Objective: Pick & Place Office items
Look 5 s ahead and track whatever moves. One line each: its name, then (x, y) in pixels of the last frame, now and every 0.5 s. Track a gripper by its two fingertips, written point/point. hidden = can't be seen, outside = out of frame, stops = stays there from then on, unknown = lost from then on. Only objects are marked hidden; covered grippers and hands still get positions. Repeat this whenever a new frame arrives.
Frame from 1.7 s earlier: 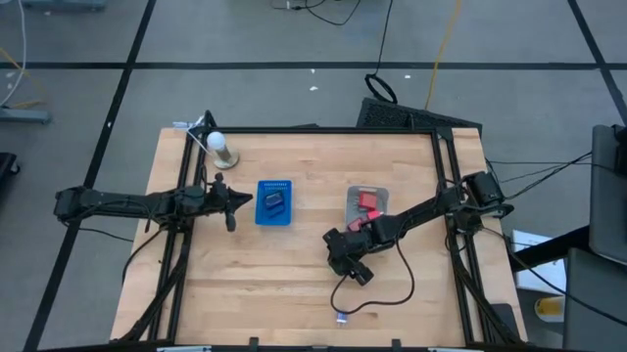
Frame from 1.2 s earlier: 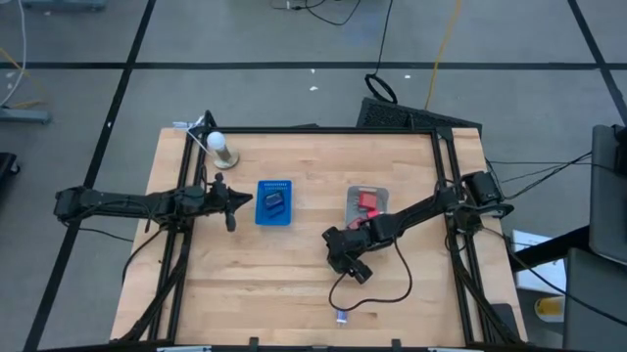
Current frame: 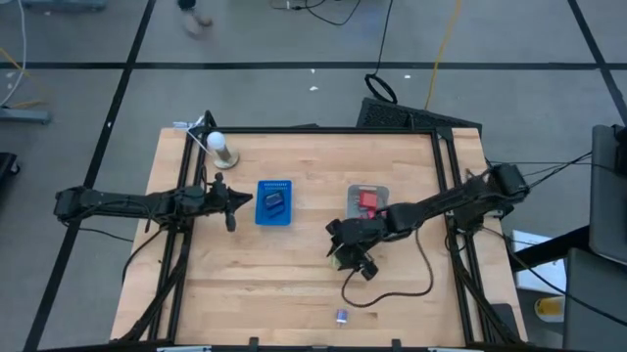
green glue stick: (337, 261) (361, 242) (383, 221) (390, 212) (386, 209) (375, 209) (368, 212) stops
robot's right gripper: (336, 267)/(328, 256) (357, 252)/(350, 238) (385, 224)/(382, 209) (391, 217)/(389, 203) (384, 213)/(383, 199) (365, 212)/(365, 199) (363, 217)/(362, 205) (364, 219)/(362, 205) (362, 215)/(361, 199) (384, 206)/(385, 195) (385, 195)/(386, 192)

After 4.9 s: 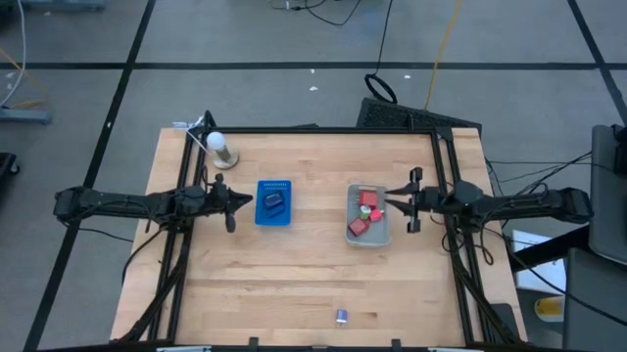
robot's right gripper: (385, 199)/(385, 194) (384, 194)/(384, 193) (380, 193)/(380, 193) (365, 211)/(365, 211) (348, 254)/(348, 254) (331, 287)/(327, 278) (333, 309)/(323, 293) (350, 320)/(336, 308) (345, 320)/(334, 312) (346, 322)/(337, 315) (341, 323)/(334, 317)

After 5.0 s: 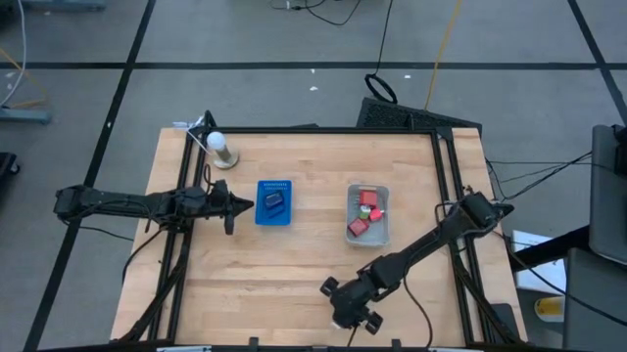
purple glue stick: (339, 322) (357, 274) (375, 226) (381, 213) (369, 212) (365, 212) stops
robot's left gripper: (253, 204)/(254, 205) (254, 207)/(254, 208) (254, 207)/(254, 208) (254, 207)/(254, 208) (253, 205)/(254, 206) (253, 205)/(254, 206) (253, 205)/(254, 206) (253, 205)/(254, 206) (250, 204)/(250, 205) (238, 199)/(238, 200) (239, 200)/(239, 200)
robot's right gripper: (341, 323)/(334, 317) (351, 302)/(344, 294) (378, 229)/(376, 219) (385, 214)/(385, 205) (369, 215)/(370, 206) (366, 214)/(367, 207) (367, 219)/(368, 209) (360, 213)/(362, 200) (381, 192)/(382, 185) (390, 192)/(390, 192) (393, 189)/(393, 189)

